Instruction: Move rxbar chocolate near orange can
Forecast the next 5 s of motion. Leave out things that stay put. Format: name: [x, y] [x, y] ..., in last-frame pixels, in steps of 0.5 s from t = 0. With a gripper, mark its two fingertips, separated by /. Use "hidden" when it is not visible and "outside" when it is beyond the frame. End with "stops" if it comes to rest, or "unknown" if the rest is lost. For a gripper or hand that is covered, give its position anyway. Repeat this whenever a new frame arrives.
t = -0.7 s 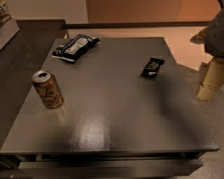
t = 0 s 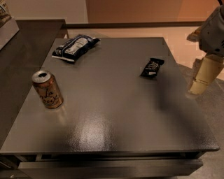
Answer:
black chocolate RXBAR: [152, 68] [152, 68] [152, 68] [152, 68] [152, 68] [152, 68] [152, 68] [152, 68] [151, 69] [149, 70] [144, 70]
robot gripper: [189, 96]/[188, 38] [179, 90]/[183, 41] [170, 85]/[178, 44] [162, 81]/[174, 47] [157, 80]/[170, 50] [153, 79]/[166, 52] [151, 80]/[163, 52] [149, 80]/[159, 56] [148, 78]/[155, 60] [147, 75]/[152, 62] [143, 71]/[144, 65]

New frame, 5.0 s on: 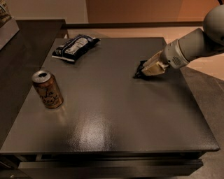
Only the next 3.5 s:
black chocolate RXBAR: [144, 70] [131, 72] [116, 75] [101, 77] [90, 82] [82, 88] [78, 93] [77, 97]
robot gripper: [143, 71]/[144, 65] [129, 74]/[130, 67] [114, 76]/[114, 70] [99, 79]/[98, 73] [88, 85]/[87, 78] [81, 92]/[79, 85] [77, 99]/[75, 87] [77, 105]/[73, 86]

